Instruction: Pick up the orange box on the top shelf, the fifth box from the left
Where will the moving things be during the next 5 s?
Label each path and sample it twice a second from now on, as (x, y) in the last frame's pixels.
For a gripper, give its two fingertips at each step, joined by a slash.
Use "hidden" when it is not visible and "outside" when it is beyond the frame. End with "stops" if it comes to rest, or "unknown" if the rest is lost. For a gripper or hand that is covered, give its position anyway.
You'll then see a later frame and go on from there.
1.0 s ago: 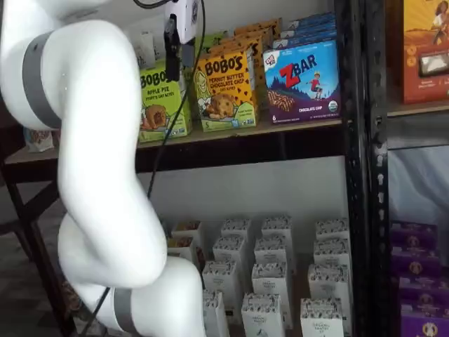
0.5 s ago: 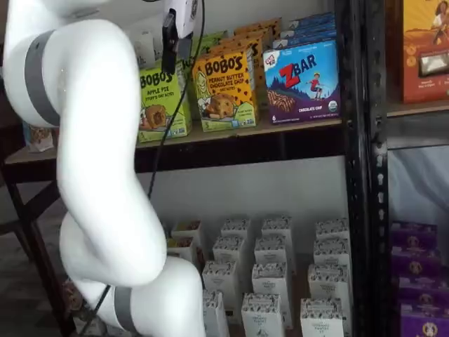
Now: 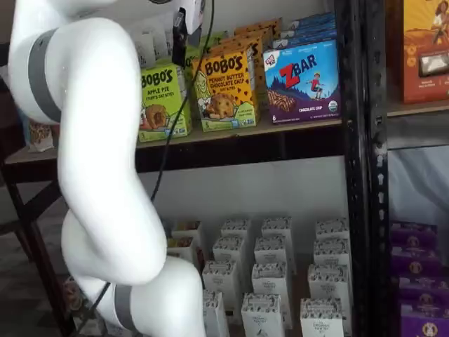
gripper: (180, 62)/(194, 44) (199, 63)/(211, 43) (214, 73)/(224, 53) (219, 79)/(229, 61) (225, 84)/(234, 67) (226, 83)/(235, 66) (228, 84)/(237, 67) (228, 85)/(237, 67) (230, 84)/(236, 71) stops

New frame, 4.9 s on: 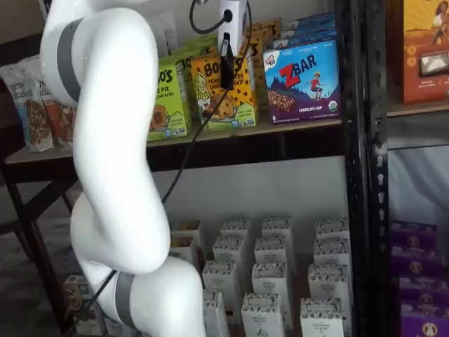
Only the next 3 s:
orange Bobo's peanut butter box: (225, 91) (225, 91) (223, 91) (221, 90) (217, 91) (211, 100) (206, 107)
gripper: (230, 85)/(236, 72) (230, 84)/(235, 74) (230, 84)/(234, 75) (226, 82)/(230, 75) (221, 81)/(226, 73) (216, 88)/(221, 81) (209, 100)/(214, 92)

